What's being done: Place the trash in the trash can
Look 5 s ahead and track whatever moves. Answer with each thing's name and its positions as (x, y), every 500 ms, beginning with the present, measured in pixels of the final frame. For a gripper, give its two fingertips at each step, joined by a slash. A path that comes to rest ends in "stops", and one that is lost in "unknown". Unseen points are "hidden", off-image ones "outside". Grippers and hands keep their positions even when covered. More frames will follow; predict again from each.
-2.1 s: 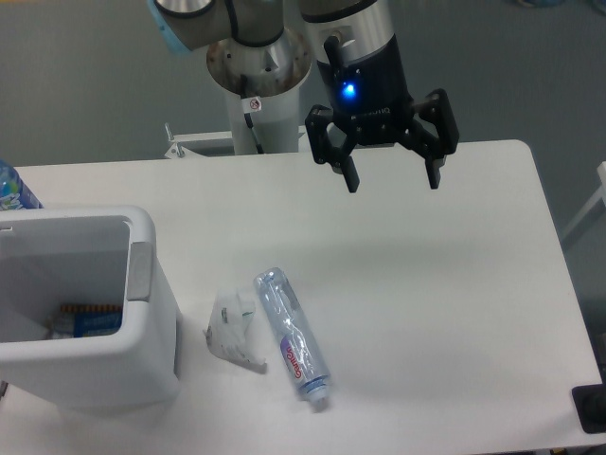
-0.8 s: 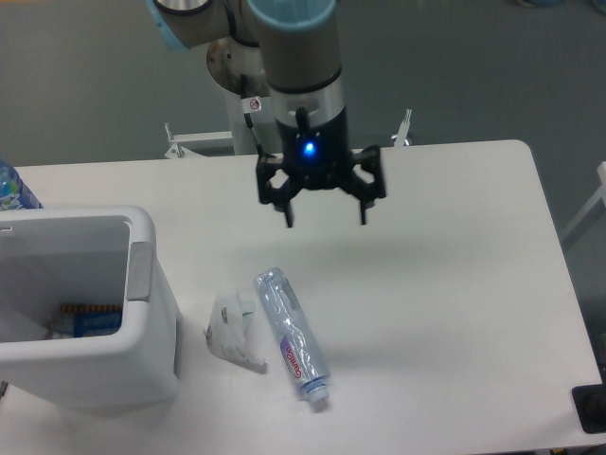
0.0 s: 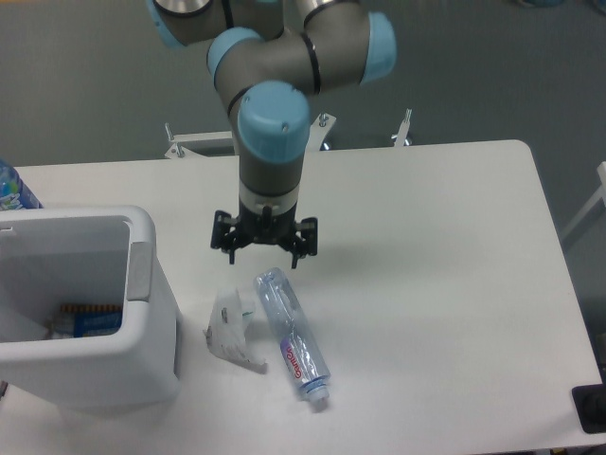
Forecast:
crumpled white plastic wrapper: (233, 333) (234, 335) (235, 337) (236, 338) (245, 347) (276, 352) (273, 329) (207, 281) (131, 265) (75, 288) (80, 318)
gripper: (294, 260)/(238, 256) (272, 288)/(220, 282) (257, 294)/(231, 293) (245, 293)/(245, 293) (247, 290)/(247, 290) (273, 292)/(273, 292) (286, 259)/(286, 259) (204, 207)/(204, 207) (126, 189)/(126, 189) (77, 216)/(77, 216) (125, 229)/(46, 192)

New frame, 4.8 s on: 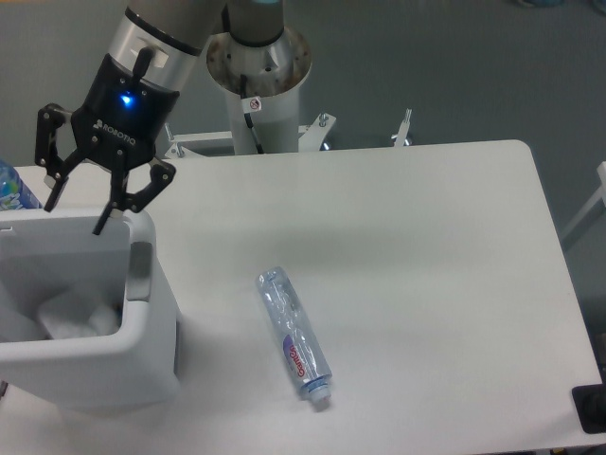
gripper: (118, 230)/(39, 192) (199, 233)/(119, 205) (314, 288)/(242, 282) (364, 339)/(300, 342) (369, 362)/(314, 370) (351, 379)/(297, 387) (348, 390)/(295, 400) (351, 394)/(301, 405) (343, 397)/(304, 405) (331, 398)/(305, 404) (327, 400)/(309, 403)

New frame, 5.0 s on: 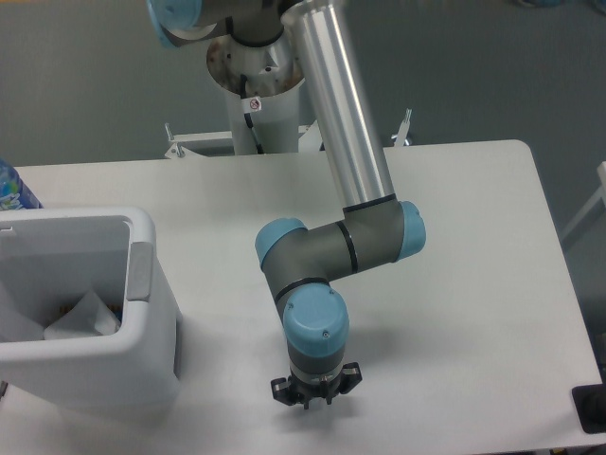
clear plastic water bottle: hidden hidden (309, 338) (336, 337) (293, 314) (250, 291) (204, 276) (150, 286) (96, 296) (66, 317) (71, 300)
gripper: (327, 400)/(309, 403) (324, 401)/(312, 403) (325, 402)/(318, 403) (371, 415)/(362, 417) (401, 396)/(390, 399) (300, 369)/(286, 372) (246, 324)/(232, 327) (151, 330)/(136, 331) (96, 342)/(79, 343) (77, 370)/(49, 371) (121, 356)/(21, 355)

